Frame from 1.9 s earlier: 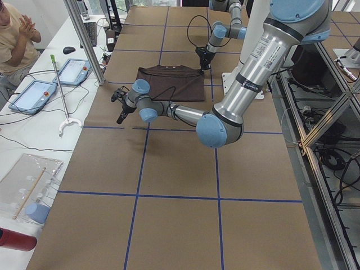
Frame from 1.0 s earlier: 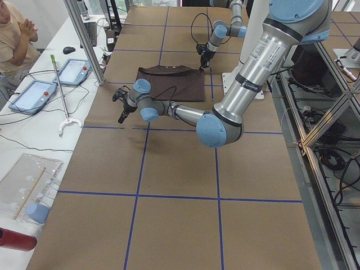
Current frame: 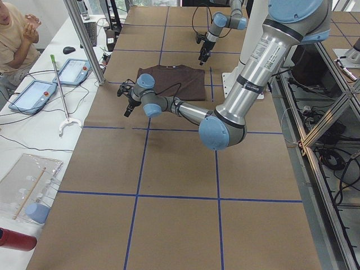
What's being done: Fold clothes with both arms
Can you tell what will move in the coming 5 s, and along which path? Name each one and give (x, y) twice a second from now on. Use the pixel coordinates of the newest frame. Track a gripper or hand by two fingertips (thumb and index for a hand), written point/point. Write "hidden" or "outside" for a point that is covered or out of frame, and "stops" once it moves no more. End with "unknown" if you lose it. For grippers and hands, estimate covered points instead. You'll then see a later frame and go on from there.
hand on the left: (27, 25)/(31, 24) (22, 22)/(28, 21) (18, 19)/(24, 19) (15, 18)/(22, 18) (18, 21)/(25, 22) (21, 24)/(28, 26) stops
hand on the right: (26, 16)/(34, 16) (23, 17)/(30, 17) (20, 17)/(27, 18) (19, 18)/(26, 20) (21, 22)/(28, 24) (24, 25)/(31, 28) (23, 26)/(30, 30) (14, 21)/(21, 25) (15, 22)/(22, 26) (16, 23)/(23, 26) (18, 24)/(25, 26)
robot's left gripper: (127, 115)/(133, 105) (162, 102)/(165, 89) (191, 96)/(189, 84) (201, 98)/(198, 92) (203, 100)/(200, 94) (204, 100)/(202, 94) (205, 100)/(203, 94) (205, 100)/(203, 94) (206, 100)/(204, 94) (205, 99)/(203, 93) (204, 95)/(204, 95)
robot's right gripper: (200, 65)/(199, 60) (198, 58)/(198, 54) (195, 53)/(196, 51) stops

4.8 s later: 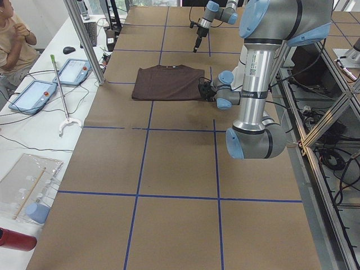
hand on the left: (20, 25)/(26, 29) (22, 24)/(29, 27) (25, 23)/(31, 26) (27, 26)/(33, 28) (28, 30)/(34, 32) (29, 33)/(35, 35) (31, 33)/(38, 35) (31, 33)/(38, 34) (25, 33)/(32, 36) (22, 36)/(28, 39) (21, 38)/(27, 40)
hand on the right: (16, 24)/(24, 26) (21, 24)/(28, 27) (25, 24)/(31, 27) (27, 25)/(33, 28) (26, 27)/(33, 29) (25, 28)/(33, 30) (26, 29)/(35, 31) (26, 29)/(35, 31) (25, 28)/(32, 32) (24, 31)/(29, 37) (24, 34)/(29, 41)
robot's left gripper: (205, 98)/(204, 94) (203, 94)/(203, 94) (204, 94)/(204, 93) (204, 92)/(204, 92) (204, 91)/(204, 91) (204, 91)/(204, 91) (204, 91)/(204, 91) (204, 91)/(204, 91) (204, 91)/(204, 90) (204, 89)/(204, 89) (210, 73)/(209, 73)
robot's right gripper: (194, 53)/(195, 50) (194, 53)/(195, 50) (191, 58)/(195, 55) (192, 65)/(196, 60) (194, 69)/(198, 64) (196, 71)/(198, 67) (197, 72)/(199, 68) (197, 73)/(198, 69) (197, 72)/(197, 72) (196, 71)/(196, 71) (199, 56)/(200, 55)

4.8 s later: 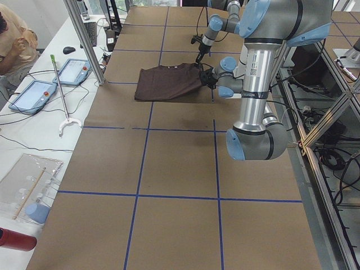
dark brown T-shirt: (170, 82) (179, 80) (184, 79) (182, 80) (180, 80) (179, 81) (178, 82) stops
robot's left gripper: (206, 82)/(206, 82) (213, 66)/(213, 65) (196, 69)/(196, 69) (176, 77)/(176, 76) (167, 89)/(167, 89) (166, 89)/(166, 89) (168, 91)/(168, 85) (171, 92)/(171, 81) stops
robot's right gripper: (196, 65)/(196, 65) (204, 48)/(204, 47) (197, 54)/(197, 54) (183, 60)/(183, 59) (174, 67)/(175, 67) (171, 69)/(172, 68) (169, 72)/(171, 69) (174, 77)/(177, 71) (176, 81)/(178, 74) (168, 78)/(170, 70) (152, 70)/(155, 63)

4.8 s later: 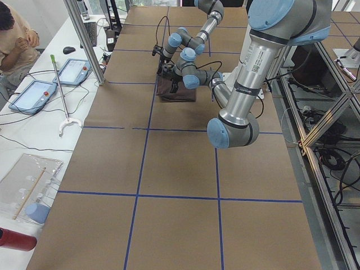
hand on the left: (22, 39)/(28, 41) (23, 37)/(30, 39) (25, 36)/(32, 37) (26, 37)/(34, 38) (27, 39)/(35, 40) (29, 42)/(36, 43) (30, 43)/(37, 43) (31, 43)/(39, 42) stops
hand on the right: (28, 34)/(30, 43) (31, 30)/(31, 41) (34, 26)/(32, 38) (36, 24)/(33, 37) (38, 25)/(34, 37) (39, 25)/(35, 38) (40, 27)/(38, 37) (40, 29)/(43, 35) (40, 32)/(48, 32) (41, 34)/(50, 33) (41, 34)/(52, 34)
robot's left gripper: (171, 93)/(171, 81) (172, 95)/(171, 84) (166, 98)/(166, 88) (155, 105)/(156, 95) (147, 113)/(149, 104) (150, 102)/(154, 93) (152, 99)/(160, 91) (149, 130)/(157, 117) (155, 169)/(162, 151) (175, 184)/(180, 165) (176, 189)/(180, 169)
robot's right gripper: (158, 74)/(161, 66) (148, 67)/(151, 60) (148, 66)/(152, 59) (149, 66)/(152, 59) (149, 65)/(152, 59) (153, 51)/(156, 45) (171, 16)/(170, 10) (184, 5)/outside (193, 2)/outside stops

